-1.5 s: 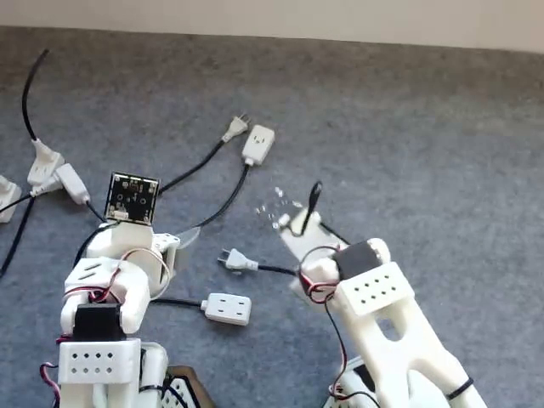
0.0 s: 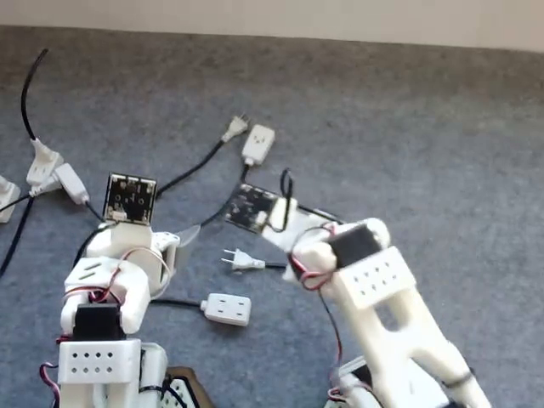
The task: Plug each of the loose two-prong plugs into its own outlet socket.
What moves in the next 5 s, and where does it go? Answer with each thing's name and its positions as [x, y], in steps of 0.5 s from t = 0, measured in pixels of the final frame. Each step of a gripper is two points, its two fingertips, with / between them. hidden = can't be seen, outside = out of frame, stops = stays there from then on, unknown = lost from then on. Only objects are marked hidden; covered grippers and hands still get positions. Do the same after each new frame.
left gripper: [200, 225]/[156, 262] [201, 225]/[156, 262] [201, 228]/[157, 262] [200, 233]/[155, 263] [186, 231]/[144, 262] [183, 231]/[142, 262] [186, 232]/[144, 262] stops
right gripper: [298, 258]/[287, 279] [264, 252]/[256, 271] [252, 253]/[246, 275] [250, 255]/[245, 278] [245, 257]/[238, 281] [244, 260]/[238, 282] stops

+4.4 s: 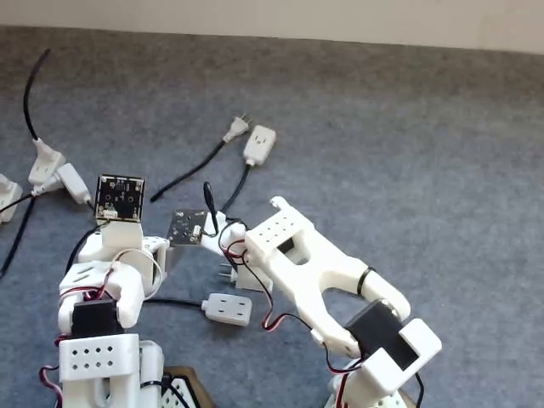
white two-prong plug: [241, 271] [241, 271] [241, 271] [241, 271] [239, 277] [238, 280] [238, 281] [238, 286] hidden hidden hidden
left gripper: [189, 233]/[146, 263] [189, 233]/[147, 263] [190, 234]/[147, 263] [190, 235]/[148, 263] [182, 237]/[144, 263] [179, 238]/[142, 263] [180, 237]/[142, 262] [184, 231]/[142, 262] [170, 223]/[128, 261] [120, 233]/[81, 260] [70, 243]/[33, 259]
right gripper: [245, 263]/[241, 282] [245, 263]/[242, 282] [245, 263]/[242, 283] [246, 263]/[242, 283] [242, 269]/[239, 287] [241, 271]/[238, 289] [242, 272]/[239, 290] [246, 281]/[243, 299] [260, 307]/[256, 326] [266, 300]/[262, 320] [272, 294]/[268, 313]

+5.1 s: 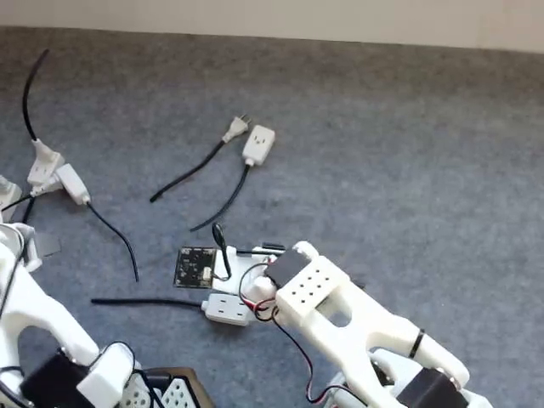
white two-prong plug: hidden [239, 286] [239, 284] [237, 282] [230, 279] [223, 276] [222, 274] [229, 272] [237, 270] [241, 269] hidden
left gripper: [60, 245]/[24, 258] [57, 239]/[22, 255] [57, 239]/[22, 255] [76, 240]/[40, 256] [122, 242]/[84, 260] [169, 245]/[128, 263] [201, 248]/[157, 267] [212, 250]/[164, 272] [222, 253]/[170, 276] [216, 247]/[160, 270] [185, 228]/[126, 247]
right gripper: [274, 293]/[269, 312] [247, 283]/[245, 303] [245, 278]/[242, 298] [242, 274]/[237, 293] [236, 271]/[230, 289] [230, 269]/[222, 286] [229, 266]/[220, 283] [236, 265]/[226, 282] [242, 263]/[233, 280] [246, 263]/[236, 280] [246, 267]/[237, 284]

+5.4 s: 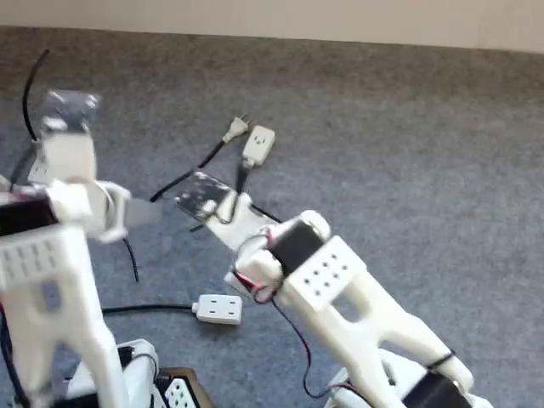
left gripper: [161, 212]/[98, 229] [66, 208]/[19, 231] [60, 212]/[12, 235] [60, 212]/[12, 235] [62, 211]/[15, 234] [65, 210]/[17, 233] [82, 217]/[42, 236] [122, 238]/[102, 244] [159, 282]/[149, 280] [187, 302]/[180, 312] [207, 295]/[203, 324]
right gripper: [246, 270]/[237, 287] [232, 297]/[228, 315] [231, 298]/[230, 316] [228, 298]/[226, 316] [231, 299]/[229, 318] [235, 300]/[231, 321] [255, 275]/[246, 295] [300, 211]/[279, 226] [344, 220]/[318, 233] [359, 262]/[331, 276] [357, 277]/[325, 296]

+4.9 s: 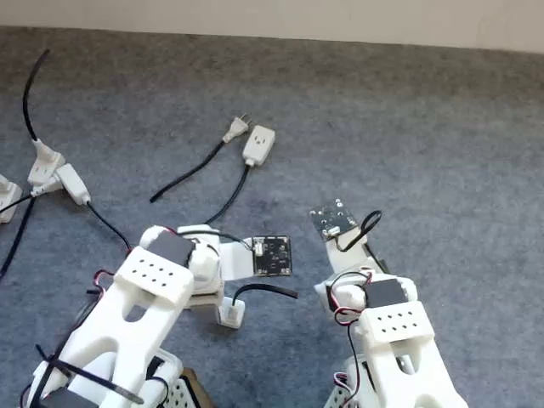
white two-prong plug: [235, 311] [227, 317] [212, 287] [159, 233] [66, 211] [46, 207] hidden [46, 207] stops
white multi-outlet socket: [221, 310] [219, 313] [201, 291] [147, 246] [65, 227] [46, 224] stops
white outlet socket: [258, 145] [258, 145] [258, 145] [258, 145] [258, 145] [258, 145] [258, 145] [258, 145] [256, 148] [252, 153] [247, 158]
left gripper: [207, 293]/[202, 323] [208, 302]/[205, 330] [196, 282]/[195, 308] [143, 239]/[149, 264] [58, 221]/[77, 242] [8, 205]/[38, 239] [97, 155]/[81, 170] [208, 146]/[184, 146] [248, 149]/[234, 150] [242, 151]/[242, 163] [235, 153]/[249, 175]

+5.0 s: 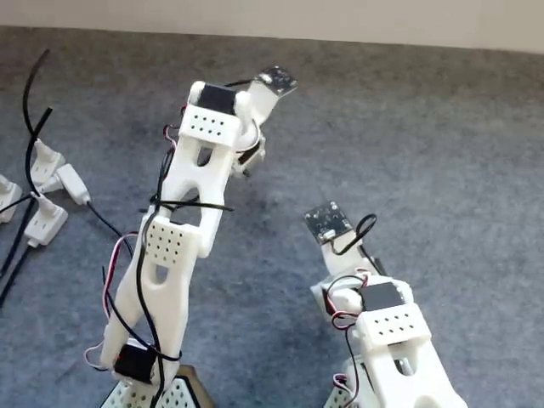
white outlet socket: [247, 158] [233, 229] [206, 317] [194, 300] [187, 284] [195, 293] [194, 298] [194, 301] [193, 295] [193, 289] [193, 284]
left gripper: [235, 153]/[249, 175] [223, 221]/[226, 247] [197, 309]/[196, 335] [181, 286]/[191, 307] [150, 256]/[162, 274] [152, 256]/[164, 273] [147, 244]/[159, 259] [144, 234]/[157, 247] [150, 228]/[162, 242] [157, 223]/[167, 237] [162, 219]/[172, 233]

